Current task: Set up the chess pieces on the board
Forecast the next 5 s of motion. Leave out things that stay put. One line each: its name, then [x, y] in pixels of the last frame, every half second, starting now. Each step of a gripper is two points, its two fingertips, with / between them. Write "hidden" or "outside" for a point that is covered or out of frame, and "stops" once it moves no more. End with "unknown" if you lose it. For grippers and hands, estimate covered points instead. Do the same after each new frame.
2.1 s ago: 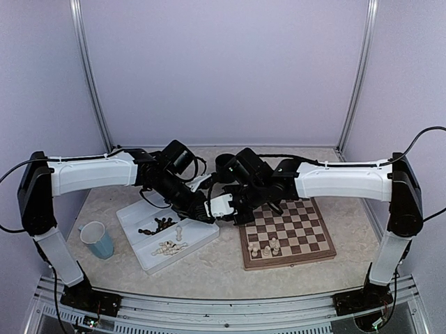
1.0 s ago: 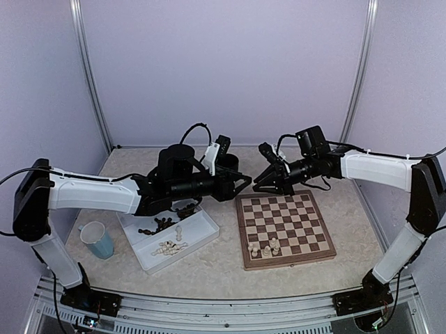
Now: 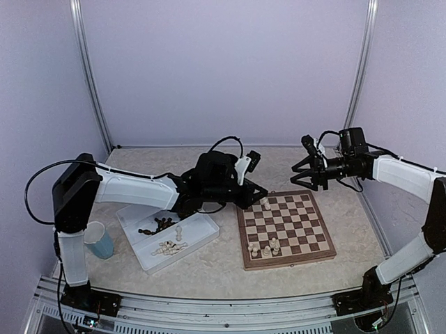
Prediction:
white chess piece: [266, 203] [273, 219] [275, 224] [276, 224] [276, 224] [278, 223] [291, 229] [293, 236] [295, 243] stops
robot's left gripper: [265, 193]/[266, 193] [276, 214]/[278, 215] [270, 208]/[280, 216] [193, 148]/[216, 153] [197, 158]/[222, 169] [175, 149]/[203, 156] [175, 152]/[199, 158] [176, 154]/[200, 160] [178, 155]/[202, 161] [179, 155]/[203, 162] [176, 154]/[201, 161]
robot's right gripper: [291, 181]/[292, 170] [293, 183]/[296, 171] [294, 184]/[296, 173] [276, 212]/[276, 199] [274, 225]/[273, 213] [275, 222]/[275, 219] [291, 230]/[291, 226] [295, 240]/[295, 236] [295, 244]/[295, 240] [295, 247]/[295, 237] [284, 227]/[282, 216]

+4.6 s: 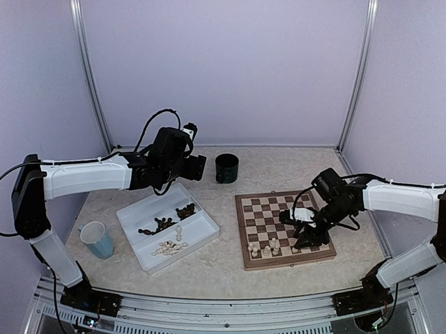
white chess piece: [179, 233] [179, 233] [179, 233] [180, 234] [181, 235] hidden hidden hidden [213, 225] [216, 225] [219, 223]
robot's left gripper: [179, 155]/[203, 162] [175, 153]/[199, 160] [167, 203]/[180, 205] [173, 227]/[182, 228] [174, 219]/[185, 221] [178, 238]/[189, 240] [181, 237]/[187, 238] [195, 218]/[198, 219] [208, 230]/[210, 231] [212, 233]/[213, 233] [214, 228]/[215, 228]
robot's right gripper: [295, 247]/[295, 237] [277, 218]/[276, 207] [245, 201]/[245, 192] [247, 202]/[248, 194] [247, 202]/[248, 193] [248, 204]/[248, 195] [247, 205]/[248, 196] [236, 225]/[231, 213] [223, 224]/[218, 209] [222, 231]/[217, 218] [223, 236]/[216, 223]

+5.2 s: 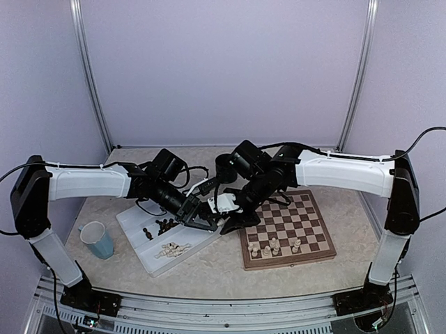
white chess piece: [220, 223] [225, 203] [231, 184] [231, 185] [232, 186] [232, 187] [239, 188] [271, 198] [284, 226] [285, 241] [286, 244]
robot's left gripper: [215, 228]/[216, 228] [202, 217]/[207, 217] [208, 177]/[215, 183] [221, 180]/[225, 185] [228, 177]/[232, 180] [229, 180]/[231, 182] [234, 179]/[235, 180] [275, 191]/[277, 194] [291, 227]/[293, 230] [290, 237]/[291, 240] [291, 239]/[293, 242]
robot's right gripper: [222, 234]/[217, 224] [229, 216]/[228, 212] [233, 192]/[232, 189] [232, 195]/[230, 192] [232, 195]/[230, 193] [232, 195]/[230, 192] [240, 198]/[237, 188] [304, 189]/[308, 179] stops

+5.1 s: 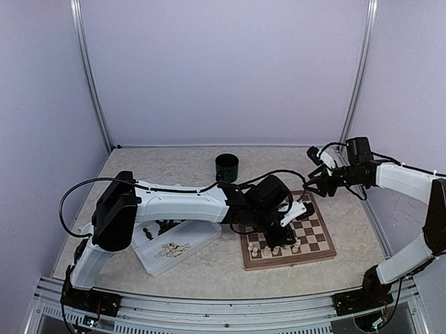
white chess piece: [162, 253] [162, 253] [162, 253] [162, 253] [162, 253] [162, 253] [162, 253] [162, 253] hidden [200, 198] [231, 195]
robot's left gripper: [292, 239]/[293, 242] [290, 242]/[292, 245] [291, 244]/[293, 247] [287, 241]/[292, 251] [226, 185]/[235, 192] [173, 223]/[182, 227] [162, 240]/[170, 243] [157, 251]/[166, 255] [160, 256]/[162, 257] [193, 202]/[195, 203] [229, 206]/[231, 208]
robot's right gripper: [304, 186]/[310, 177] [304, 188]/[309, 178] [304, 188]/[309, 178] [304, 188]/[309, 179] [305, 169]/[310, 159] [303, 174]/[306, 166] [296, 179]/[299, 171] [294, 180]/[296, 172] [291, 181]/[293, 173] [264, 167]/[264, 161] [234, 183]/[232, 181]

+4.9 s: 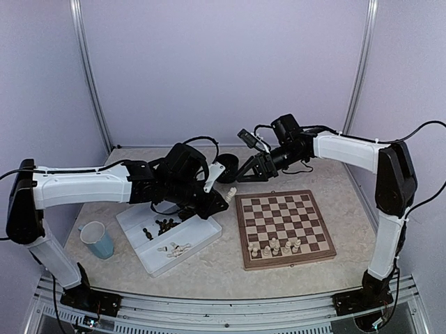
white chess piece: [230, 195] [235, 194] [253, 201] [275, 211] [297, 222] [310, 240] [314, 244] stops
robot's left gripper: [224, 205]/[226, 207] [232, 203]/[234, 205] [230, 199]/[232, 201] [229, 201]/[231, 203] [229, 204]/[231, 206] [228, 203]/[230, 205] [228, 203]/[230, 205] [233, 203]/[235, 204] [252, 214]/[254, 215] [253, 224]/[254, 224] [253, 226]/[253, 226]
robot's right gripper: [238, 179]/[236, 177] [234, 184]/[232, 182] [234, 185]/[232, 183] [239, 184]/[239, 183] [296, 220]/[296, 218] [310, 243]/[310, 241] [311, 243]/[311, 241] [313, 247]/[313, 237] [274, 197]/[273, 184] [259, 222]/[254, 208] [257, 229]/[252, 218]

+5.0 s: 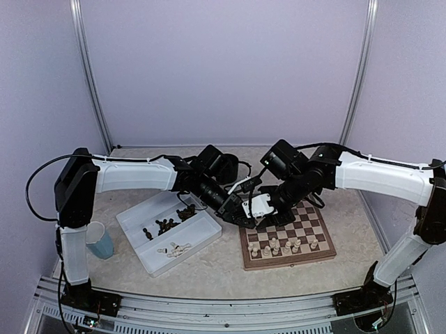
small white pawn: [256, 223] hidden [263, 189] [263, 184] hidden hidden [282, 181] [284, 216] [282, 236] [270, 234] [263, 236]
robot's left gripper: [253, 226]/[253, 226] [250, 223]/[253, 223] [231, 198]/[237, 202] [248, 172]/[256, 181] [258, 174]/[264, 181] [262, 179]/[265, 183] [282, 178]/[284, 181] [289, 221]/[290, 223] [285, 234]/[287, 236] [270, 227]/[272, 229] [264, 233]/[266, 235]
robot's right gripper: [257, 229]/[252, 218] [256, 225]/[255, 220] [264, 197]/[264, 194] [263, 189]/[262, 187] [263, 189]/[262, 187] [264, 189]/[262, 186] [303, 188]/[304, 180] [313, 200]/[318, 192] stops

